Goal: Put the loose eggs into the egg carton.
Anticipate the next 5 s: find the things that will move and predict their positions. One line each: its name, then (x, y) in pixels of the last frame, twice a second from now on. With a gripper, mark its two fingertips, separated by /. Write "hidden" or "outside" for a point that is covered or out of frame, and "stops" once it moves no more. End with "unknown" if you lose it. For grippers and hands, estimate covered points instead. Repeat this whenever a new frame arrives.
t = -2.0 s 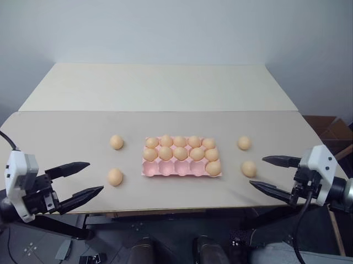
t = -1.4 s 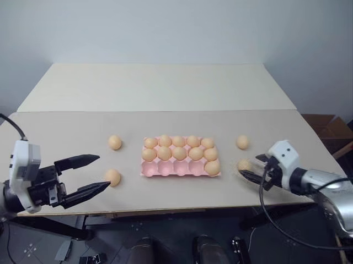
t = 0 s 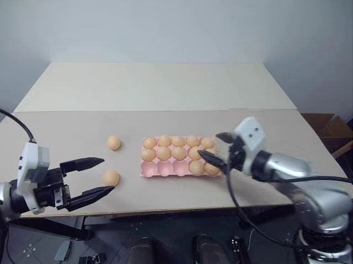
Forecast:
beige egg: hidden (239, 141) (240, 139) (230, 136) (203, 154) (180, 169) stops
beige egg: (111, 178) (110, 179) (109, 179) (108, 181) (109, 180) (111, 179) (111, 179) (109, 174) (109, 175) (109, 176) (98, 181)
left gripper: (104, 160)/(115, 187) (92, 159)/(102, 183) (98, 157)/(108, 181) (97, 159)/(107, 184) (94, 160)/(105, 185) (87, 162)/(98, 188) (95, 171)/(108, 186) (103, 176)/(116, 180) (99, 170)/(114, 179) (96, 165)/(113, 177) (97, 168)/(111, 178)
right gripper: (215, 135)/(197, 151) (260, 162)/(248, 180) (250, 135)/(233, 145) (238, 129)/(225, 137) (223, 131)/(208, 144) (223, 140)/(208, 158) (233, 142)/(218, 161) (239, 144)/(225, 163) (236, 143)/(222, 163) (234, 143)/(220, 162) (233, 144)/(218, 163)

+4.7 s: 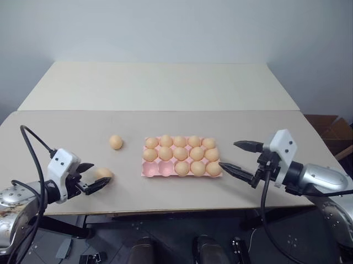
beige egg: (104, 175) (94, 185) (90, 191) (95, 192) (100, 193) (108, 189) (117, 184) (122, 183) (123, 179) (124, 171) (151, 165)
left gripper: (94, 164)/(111, 178) (99, 170)/(111, 179) (106, 169)/(112, 175) (120, 153)/(124, 159) (133, 136)/(136, 144) (108, 132)/(113, 145) (96, 146)/(103, 165) (111, 168)/(117, 191) (124, 168)/(130, 187) (131, 162)/(136, 178) (157, 152)/(164, 172)
right gripper: (233, 144)/(218, 163) (232, 144)/(217, 163) (231, 144)/(216, 163) (230, 142)/(215, 162) (228, 140)/(213, 161) (228, 142)/(212, 162) stops

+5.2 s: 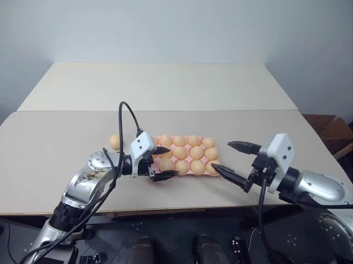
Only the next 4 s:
beige egg: (116, 142) (114, 142) (117, 142) (116, 142) (117, 142) (124, 147) (137, 158) (148, 166) (151, 166)
left gripper: (170, 150)/(179, 172) (108, 145)/(123, 164) (83, 158)/(102, 173) (100, 142)/(120, 151) (111, 139)/(126, 143) (119, 141)/(131, 147) (133, 145)/(143, 160) (132, 146)/(142, 168) (87, 163)/(101, 183)
right gripper: (227, 144)/(211, 164) (227, 144)/(212, 165) (226, 145)/(213, 165) (227, 143)/(213, 165) (228, 143)/(214, 165) (229, 143)/(214, 165) (229, 143)/(214, 164) (229, 142)/(214, 164) (240, 144)/(227, 164)

